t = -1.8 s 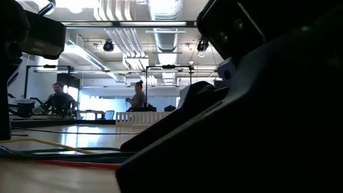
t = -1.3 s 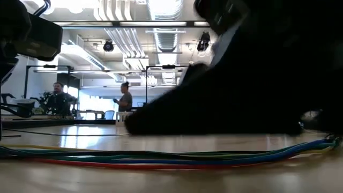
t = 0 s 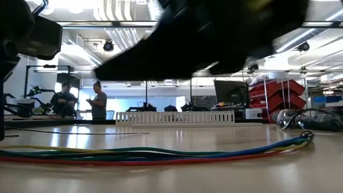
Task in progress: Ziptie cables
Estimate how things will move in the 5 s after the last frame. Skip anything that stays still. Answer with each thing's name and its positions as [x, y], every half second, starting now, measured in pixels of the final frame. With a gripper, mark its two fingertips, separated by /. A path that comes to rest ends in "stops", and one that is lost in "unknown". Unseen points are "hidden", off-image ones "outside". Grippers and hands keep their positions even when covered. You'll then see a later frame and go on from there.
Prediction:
multicolored cable bundle: [140, 156] [140, 156] [140, 156] [140, 156] [140, 156] [140, 156] [140, 156] [140, 157] [140, 157] [131, 158] [121, 159]
black zip tie: [65, 133] [76, 128] [78, 127] [76, 122] [72, 131] [72, 136] [78, 135] [89, 133] [96, 129] [82, 124] [63, 125]
left gripper: [2, 140]/[0, 139] [15, 136]/[6, 137] [13, 137]/[5, 139] [4, 139]/[1, 140] [3, 142]/[0, 142] [7, 143]/[2, 143] [14, 142]/[6, 143] [15, 141]/[8, 142] [22, 142]/[14, 143] outside outside
right gripper: [99, 79]/[95, 71] [48, 128]/[44, 123] [52, 143]/[49, 137] [89, 135]/[85, 131] [67, 121]/[63, 116] [45, 120]/[41, 114] [35, 136]/[31, 130] [46, 144]/[42, 139] [71, 142]/[66, 136] [76, 125]/[72, 120] [70, 107]/[66, 102]

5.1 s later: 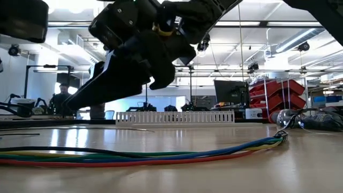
multicolored cable bundle: [121, 159] [121, 159] [120, 158] [119, 158] [119, 158] [118, 158] [117, 159] [113, 159] [111, 159] [109, 159] [107, 160]
black zip tie: [64, 128] [64, 128] [71, 133] [78, 137] [82, 141] [75, 139] [68, 138] [64, 128] [65, 132] [66, 135] [64, 130]
right gripper: [67, 110]/[63, 105] [13, 125]/[9, 120] [15, 132]/[11, 127] [16, 139]/[13, 134] [20, 144]/[17, 140] [31, 144]/[27, 139] [42, 144]/[38, 139] [58, 126]/[54, 121] [35, 126]/[31, 121] [46, 121]/[48, 116] [96, 103]/[106, 98]

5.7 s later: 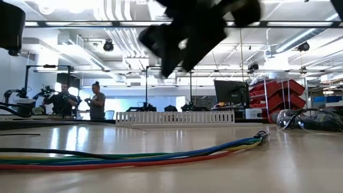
multicolored cable bundle: [105, 160] [105, 160] [105, 160] [99, 160] [93, 159] [91, 159] [91, 159] [91, 159] [91, 159] [93, 159] [77, 124]
black zip tie: [62, 122] [62, 123] [62, 123] [61, 123] [59, 123] [59, 123] [59, 123] [59, 123] [59, 123] [70, 118] [76, 113]
white slotted cable duct: [175, 118] [175, 118] [175, 118] [175, 118] [175, 118] [173, 118] [158, 112] [161, 85] [156, 114] [150, 120] [150, 121]
left gripper: outside outside [138, 81]/[146, 80] [142, 97]/[147, 95] [146, 112]/[149, 110] [143, 124]/[145, 122] [129, 113]/[131, 111] [123, 77]/[126, 75] [113, 122]/[117, 119] [98, 127]/[102, 125] [77, 101]/[81, 98]
right gripper: [165, 77]/[187, 72] [211, 95]/[235, 94] [257, 113]/[283, 116] [253, 124]/[277, 127] [248, 134]/[270, 138] [248, 138]/[265, 140] [261, 138]/[269, 140] [277, 131]/[286, 132] [231, 112]/[244, 115] [232, 132]/[257, 138] outside

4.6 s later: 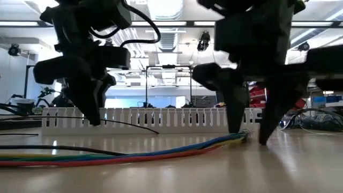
multicolored cable bundle: [94, 159] [73, 116] [53, 72] [45, 45] [57, 43] [70, 41] [71, 42] [46, 53] [27, 65] [42, 68] [57, 71]
black zip tie: [72, 117] [77, 112] [83, 107] [82, 103] [73, 100] [64, 98] [57, 100] [38, 116] [16, 130] [24, 122] [32, 114]
left gripper: [95, 126]/[99, 124] [72, 95]/[77, 92] [49, 63]/[54, 60] [38, 42]/[44, 39] [45, 35]/[50, 32] [53, 28]/[57, 25] [57, 24]/[62, 21] outside outside outside [41, 41]/[45, 38]

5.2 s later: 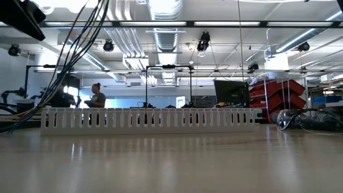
multicolored cable bundle: [63, 72] [97, 98] [117, 114] [123, 120] [123, 122] [123, 122] [123, 122] [123, 122] [123, 122] [122, 122] [128, 122]
black zip tie: [35, 111] [54, 112] [77, 106] [87, 102] [88, 101] [88, 101] [88, 101] [87, 104] [83, 114] [82, 115] [88, 115]
left gripper: [41, 41]/[45, 38] [52, 60]/[57, 56] [64, 71]/[69, 67] [71, 70]/[75, 66] [75, 63]/[79, 59] [88, 72]/[92, 69] [101, 94]/[105, 91] [90, 112]/[94, 110] [62, 115]/[66, 113] [49, 121]/[55, 119] [58, 121]/[64, 119]
right gripper: outside [197, 26]/[202, 26] [209, 52]/[214, 52] [222, 92]/[227, 92] [223, 105]/[228, 104] [179, 94]/[184, 95] [127, 83]/[132, 86] [139, 92]/[144, 95] [141, 93]/[144, 96] [142, 92]/[145, 95] [146, 77]/[148, 80]

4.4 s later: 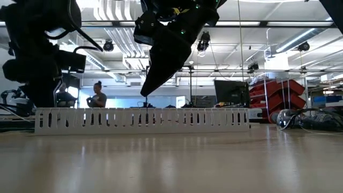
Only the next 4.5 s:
multicolored cable bundle: [121, 122] [128, 122] [131, 122] stops
black zip tie: [81, 115] [87, 115] [91, 115] stops
white slotted cable duct: [143, 121] [152, 121] [158, 121] stops
left gripper: [47, 121]/[54, 119] [57, 121]/[63, 119] [61, 121]/[67, 119] [90, 80]/[94, 77] [122, 52]/[126, 48] [145, 61]/[149, 57] [140, 68]/[144, 65] [125, 69]/[129, 66] [120, 73]/[124, 70] [121, 75]/[125, 72]
right gripper: [141, 93]/[145, 96] [144, 86]/[147, 88] [152, 44]/[155, 47] [174, 56]/[177, 58] [187, 86]/[190, 87] [210, 113]/[219, 114] [230, 123]/[241, 124] [226, 114]/[233, 115] [218, 117]/[226, 117] [223, 123]/[233, 124]

